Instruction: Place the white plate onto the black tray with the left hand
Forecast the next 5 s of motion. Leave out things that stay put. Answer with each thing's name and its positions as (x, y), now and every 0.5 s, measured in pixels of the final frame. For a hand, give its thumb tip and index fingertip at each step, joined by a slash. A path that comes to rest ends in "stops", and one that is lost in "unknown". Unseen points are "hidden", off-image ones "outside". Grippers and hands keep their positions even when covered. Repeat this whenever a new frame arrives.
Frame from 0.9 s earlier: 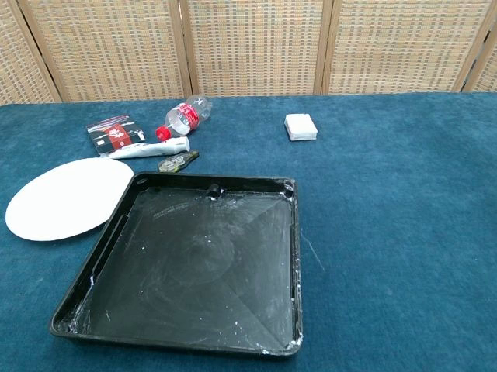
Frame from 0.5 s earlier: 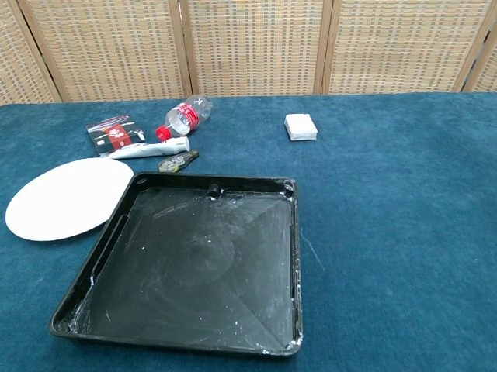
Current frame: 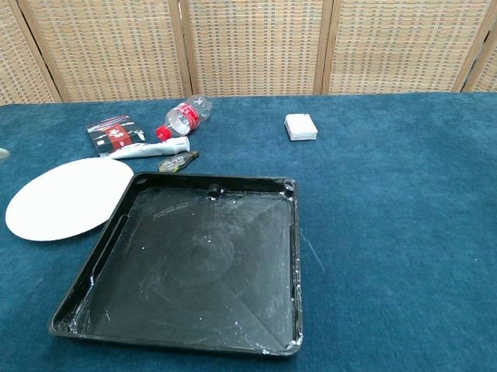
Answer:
white plate: (71, 199) (71, 199) (71, 199) (71, 198) (70, 196) (66, 185) (53, 154) (108, 131) (209, 177) (228, 205) (206, 233)
left robot hand: (0, 217)/(9, 154) (7, 234)/(40, 176) (26, 241)/(56, 186) (38, 246)/(66, 191) (39, 236)/(63, 190) (37, 209)/(45, 202) (15, 139)/(22, 128) (60, 106)/(69, 98) (166, 148)/(177, 145) (185, 192)/(202, 169) (151, 246)/(197, 146)

